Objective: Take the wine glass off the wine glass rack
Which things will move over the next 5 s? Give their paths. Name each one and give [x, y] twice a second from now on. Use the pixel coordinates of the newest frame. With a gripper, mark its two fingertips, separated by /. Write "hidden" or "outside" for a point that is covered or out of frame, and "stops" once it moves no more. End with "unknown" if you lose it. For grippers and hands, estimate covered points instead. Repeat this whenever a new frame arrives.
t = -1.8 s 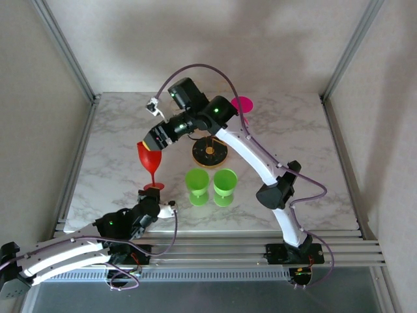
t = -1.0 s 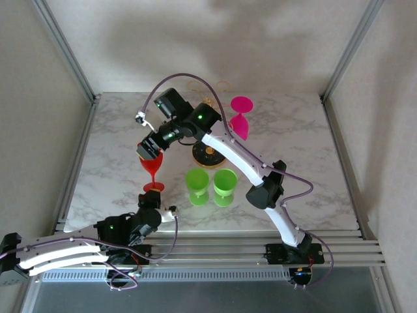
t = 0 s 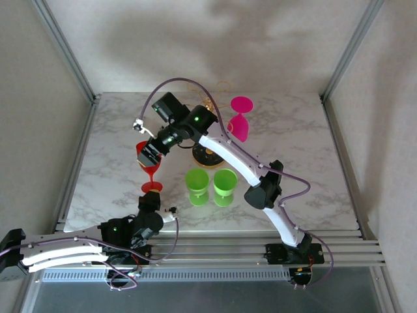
red plastic wine glass: [150, 164] [151, 165] [152, 164] [153, 161] [154, 159] [156, 154] [157, 146] [158, 141] [159, 137] [160, 136] [161, 134]
robot's left gripper: [156, 190]/[156, 190] [156, 190]/[156, 190] [156, 191]/[156, 191] [156, 190]/[156, 192] [157, 187]/[157, 191] [159, 185]/[161, 190] [166, 185]/[169, 191] [166, 187]/[171, 193] [167, 187]/[171, 192] [172, 181]/[178, 187] [176, 174]/[183, 180]
robot's right gripper: [141, 162]/[148, 149] [143, 159]/[146, 153] [145, 158]/[145, 158] [145, 158]/[145, 158] [146, 154]/[146, 154] [147, 145]/[147, 145] [149, 139]/[149, 139] [149, 134]/[149, 134] [152, 130]/[152, 130] stops

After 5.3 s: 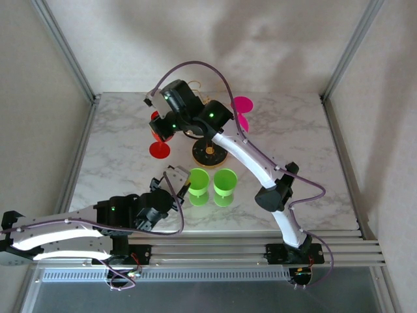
red plastic wine glass: [162, 134] [162, 134] [162, 140] [163, 145] [163, 151] [163, 160] [164, 169] [167, 173] [168, 173] stops
robot's left gripper: [180, 172]/[187, 177] [177, 172]/[183, 174] [165, 174]/[169, 174] [146, 173]/[150, 171] [127, 171]/[131, 169] [121, 171]/[126, 170] [122, 170]/[127, 168] stops
robot's right gripper: [153, 125]/[153, 125] [154, 125]/[154, 125] [156, 129]/[156, 129] [155, 136]/[155, 136] [152, 142]/[152, 142] [150, 153]/[150, 153] [153, 160]/[153, 160] [156, 164]/[156, 164] [158, 165]/[158, 165] [159, 167]/[159, 167] [159, 169]/[160, 168]

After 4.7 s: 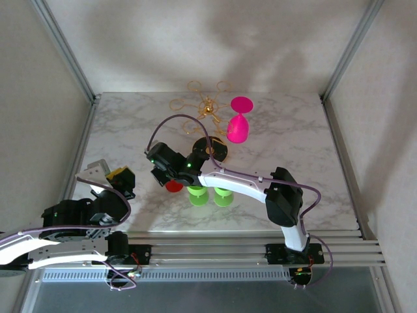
robot's left gripper: [122, 169]/[128, 167] [122, 169]/[128, 167] [124, 167]/[130, 165] [135, 164]/[142, 163] [167, 166]/[174, 167] [187, 165]/[194, 167] [187, 157]/[197, 159] [193, 153]/[203, 155] [190, 146]/[200, 148] stops
robot's right gripper: [160, 168]/[160, 168] [158, 170]/[161, 168] [155, 168]/[162, 163] [158, 158]/[166, 152] [194, 152]/[205, 146] [238, 132]/[250, 133] [250, 115]/[258, 121] [249, 107]/[255, 112] [249, 104]/[253, 108] stops

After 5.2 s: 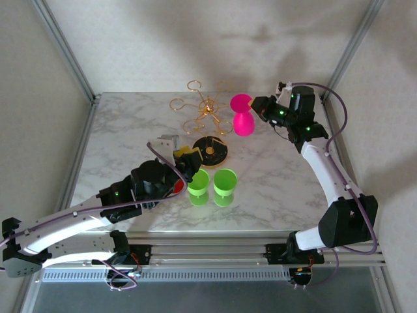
pink plastic wine glass: [242, 115] [243, 116] [244, 116] [244, 116] [242, 116] [238, 114] [233, 114] [233, 115] [236, 121] [245, 138] [257, 160]
robot's left gripper: [189, 147]/[198, 148] [187, 147]/[197, 148] [187, 147]/[197, 148] [186, 146]/[195, 148] [185, 148]/[194, 149] [185, 148]/[194, 149] [185, 149]/[194, 150] [185, 150]/[194, 151] [185, 150]/[194, 151] [185, 150]/[194, 151] [195, 154]/[205, 155]
robot's right gripper: [250, 104]/[250, 104] [250, 103]/[250, 103] [250, 103]/[250, 103] [252, 103]/[252, 103] [249, 104]/[249, 104] [245, 101]/[245, 101] [239, 102]/[239, 102] [240, 102]/[240, 102] [243, 109]/[243, 109] [252, 126]/[252, 126] [261, 151]/[261, 151]

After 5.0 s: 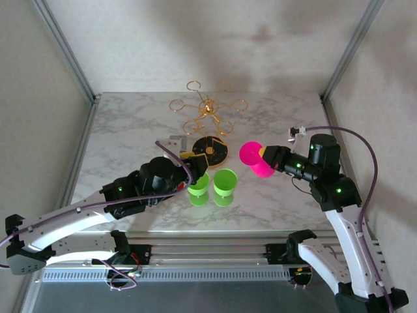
pink plastic wine glass: [257, 160] [263, 165] [264, 162] [264, 157] [263, 151] [261, 148] [259, 144] [256, 145] [253, 145] [256, 146] [259, 147]
robot's left gripper: [194, 154]/[205, 155] [204, 159]/[214, 161] [211, 164]/[221, 166] [216, 164]/[226, 164] [223, 168]/[232, 166] [225, 166]/[233, 163] [226, 171]/[234, 167] [227, 172]/[235, 167] [229, 173]/[236, 168] [230, 171]/[235, 168] [233, 169]/[235, 168]
robot's right gripper: [260, 151]/[260, 151] [264, 163]/[264, 163] [263, 165]/[263, 165] [256, 169]/[256, 169] [252, 170]/[252, 170] [244, 172]/[244, 172] [242, 174]/[242, 174] [239, 176]/[239, 176] [236, 177]/[236, 177] stops

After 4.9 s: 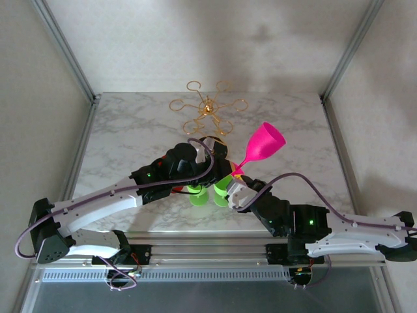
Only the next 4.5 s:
pink plastic wine glass: [259, 147] [260, 149] [254, 156] [250, 156] [245, 156] [244, 155] [243, 154] [244, 154] [248, 155] [252, 155]
robot's left gripper: [233, 169]/[235, 168] [234, 169]/[234, 168] [229, 172]/[229, 172] [225, 171]/[225, 171] [223, 170]/[223, 170] [224, 168]/[224, 168] [222, 169]/[222, 169] [221, 169]/[221, 169] [220, 169]/[220, 169] [218, 167]/[220, 166]
robot's right gripper: [234, 177]/[234, 177] [235, 178]/[235, 178] [234, 179]/[240, 172] [229, 187]/[236, 178] [245, 173]/[258, 161] [249, 158]/[267, 147] [246, 153]/[266, 145] [234, 156]/[246, 150] [236, 156]/[236, 156] [241, 154]/[241, 154]

